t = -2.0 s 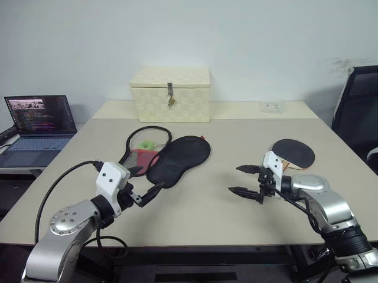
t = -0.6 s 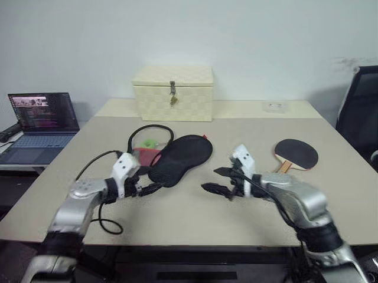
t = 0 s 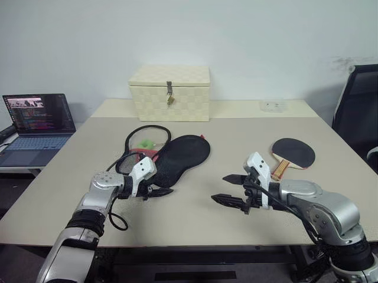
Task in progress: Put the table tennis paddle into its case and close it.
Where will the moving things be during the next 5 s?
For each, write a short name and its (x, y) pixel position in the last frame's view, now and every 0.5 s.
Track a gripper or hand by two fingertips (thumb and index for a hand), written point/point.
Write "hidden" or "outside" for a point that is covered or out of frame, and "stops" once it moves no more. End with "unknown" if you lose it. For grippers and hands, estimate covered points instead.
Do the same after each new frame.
black and red paddle case: (164, 156) (164, 156) (163, 156) (172, 158) (196, 162) (197, 162) (198, 163) (198, 163) (198, 162) (200, 163) (205, 165)
green ring zipper pull: (146, 146) (146, 146) (146, 146) (154, 147) (171, 148) (173, 148) (173, 148) (173, 148) (172, 148) (173, 149) (178, 150)
left gripper: (159, 177)/(174, 190) (161, 183)/(175, 198) (162, 184)/(172, 194) (181, 184)/(184, 186) (222, 185)/(224, 187) (201, 176)/(208, 183) (171, 165)/(184, 178) (157, 160)/(172, 175) (156, 156)/(171, 172) (155, 153)/(171, 170) (159, 153)/(173, 170)
right gripper: (222, 178)/(211, 196) (222, 177)/(212, 196) (223, 171)/(213, 190) (230, 166)/(220, 184) (237, 166)/(227, 184) (239, 161)/(227, 177) (241, 152)/(227, 166) (238, 153)/(228, 164) (233, 158)/(228, 164) (230, 163)/(229, 166) (240, 163)/(238, 166)

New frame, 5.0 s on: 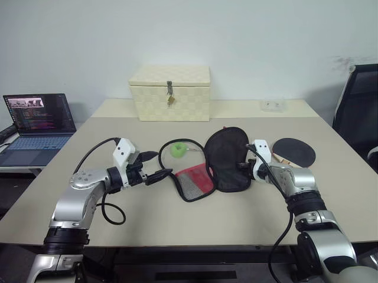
table tennis paddle: (293, 155) (293, 155) (293, 155) (281, 151) (280, 162) (279, 168) (277, 162) (230, 143) (227, 151) stops
left gripper: (159, 153)/(173, 170) (162, 152)/(175, 169) (164, 152)/(177, 169) (165, 151)/(177, 169) (173, 151)/(184, 171) (179, 153)/(188, 173) (171, 158)/(181, 178) (168, 160)/(178, 180) (167, 160)/(178, 180) (167, 160)/(178, 180) (162, 165)/(168, 177)
right gripper: (239, 163)/(237, 166) (262, 160)/(255, 165) (282, 158)/(271, 164) (277, 161)/(272, 164) (289, 178)/(284, 180) (286, 183)/(281, 185) (285, 176)/(281, 177) (238, 158)/(234, 160) (234, 165)/(230, 167) (234, 164)/(230, 167) (236, 161)/(228, 171)

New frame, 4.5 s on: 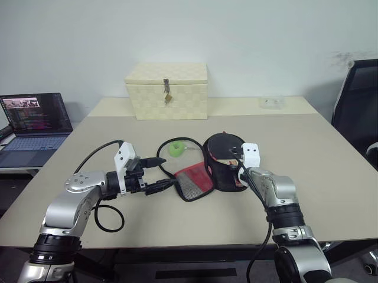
black and red paddle case: (205, 167) (205, 167) (205, 167) (214, 164) (226, 161) (228, 160) (229, 160) (219, 160) (216, 161) (196, 182) (198, 198)
table tennis paddle: (226, 153) (227, 154) (229, 156) (229, 156) (229, 156) (229, 156) (229, 156) (219, 156) (216, 157) (197, 177) (199, 190)
green ring zipper pull: (177, 149) (178, 149) (179, 148) hidden hidden (176, 148) (180, 148) (171, 150) (169, 150) (165, 153) (169, 158)
left gripper: (167, 160)/(178, 180) (162, 166)/(167, 177) (157, 171)/(157, 173) (186, 157)/(187, 158) (216, 140)/(218, 142) (183, 152)/(184, 154) (168, 155)/(169, 157) (168, 154)/(168, 157) (164, 170)/(164, 173) (172, 191)/(173, 193) (173, 197)/(174, 199)
right gripper: (234, 164)/(230, 167) (236, 161)/(227, 172) (238, 158)/(225, 176) (249, 152)/(235, 169) (262, 146)/(246, 161) (263, 147)/(246, 162) (252, 159)/(239, 166) (230, 163)/(227, 165) (223, 167)/(220, 169) (205, 187)/(203, 189) (207, 201)/(206, 203)

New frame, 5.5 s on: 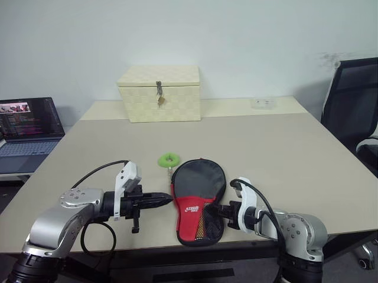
black and red paddle case: (199, 202) (199, 202) (201, 202) (204, 202) (204, 202) (203, 201) (205, 201) stops
table tennis paddle: (200, 193) (200, 193) (202, 193) (205, 193) stops
green ring zipper pull: (169, 160) (169, 160) (172, 160) (177, 159) (177, 159) (173, 156) (175, 155) hidden (210, 152) hidden hidden
white game controller: hidden hidden hidden hidden hidden hidden hidden (3, 106) (9, 114) hidden hidden
left gripper: (172, 197)/(173, 199) (170, 191)/(171, 193) (167, 172)/(173, 175) (165, 151)/(178, 156) (171, 157)/(182, 165) (174, 158)/(177, 161) (175, 157)/(178, 160) (183, 150)/(185, 153) (204, 153)/(206, 155) (183, 152)/(185, 155) (177, 153)/(180, 156)
right gripper: (207, 206)/(205, 208) (226, 193)/(208, 206) (216, 183)/(200, 198) (207, 180)/(190, 193) (210, 180)/(194, 193) (209, 183)/(194, 197) (211, 195)/(196, 209) (211, 213)/(198, 231) (211, 221)/(199, 240) (210, 207)/(195, 224) (208, 196)/(194, 211)

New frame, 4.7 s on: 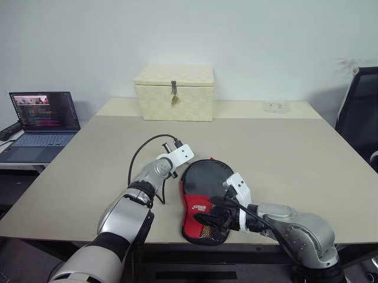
green ring zipper pull: hidden hidden hidden hidden (236, 156) (241, 159) (238, 163) (239, 164) (241, 163) (243, 163) (245, 162)
white game controller: hidden hidden (5, 116) (17, 122) (22, 132) (9, 142) hidden hidden hidden hidden hidden
left gripper: (174, 154)/(176, 157) (180, 152)/(182, 155) (192, 150)/(194, 152) (213, 153)/(215, 155) (234, 157)/(236, 159) (235, 156)/(245, 163) (215, 139)/(228, 154) (208, 145)/(220, 162) (205, 159)/(216, 174) (203, 173)/(211, 187) (201, 174)/(209, 190)
right gripper: (208, 200)/(193, 216) (208, 193)/(194, 208) (207, 190)/(193, 203) (206, 192)/(192, 206) (205, 195)/(191, 208) (204, 195)/(191, 209) (199, 194)/(186, 208) (210, 183)/(197, 196) (227, 168)/(213, 180) (243, 154)/(229, 165) (243, 162)/(236, 172)
human hand: outside outside (5, 105)/(11, 107) (18, 116)/(28, 116) (23, 129)/(39, 127) (7, 135)/(33, 133) outside outside outside outside outside

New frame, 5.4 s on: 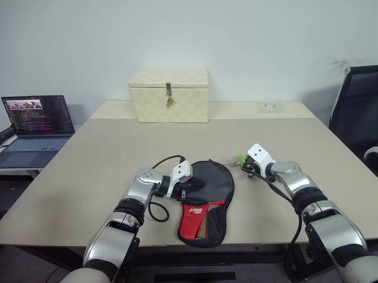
black and red paddle case: (206, 203) (206, 203) (211, 203) (215, 205) (218, 206) (215, 206) (211, 205) (210, 205) (210, 205) (209, 204) (206, 204)
table tennis paddle: (207, 195) (208, 195) (212, 196) (217, 197) (221, 199) (219, 198) (215, 197) (213, 197) (213, 197) (212, 197) (209, 196)
green ring zipper pull: (245, 162) (247, 165) (257, 188) (260, 221) (249, 239) (242, 240) (235, 241) (234, 241) (234, 241) (233, 240) (232, 236)
left gripper: (206, 183)/(209, 202) (207, 183)/(209, 202) (210, 183)/(212, 202) (213, 184)/(216, 202) (216, 185)/(219, 203) (206, 177)/(211, 196) (193, 172)/(199, 190) (184, 175)/(190, 193) (183, 175)/(189, 193) (185, 178)/(190, 197) (185, 178)/(190, 198)
right gripper: (245, 162)/(242, 165) (247, 166)/(245, 169) (260, 190)/(258, 193) (263, 222)/(260, 228) (249, 240)/(247, 247) (248, 199)/(242, 209) (247, 165)/(239, 169) (245, 172)/(242, 174) (244, 171)/(241, 173) (236, 176)/(234, 179) (232, 173)/(230, 177)

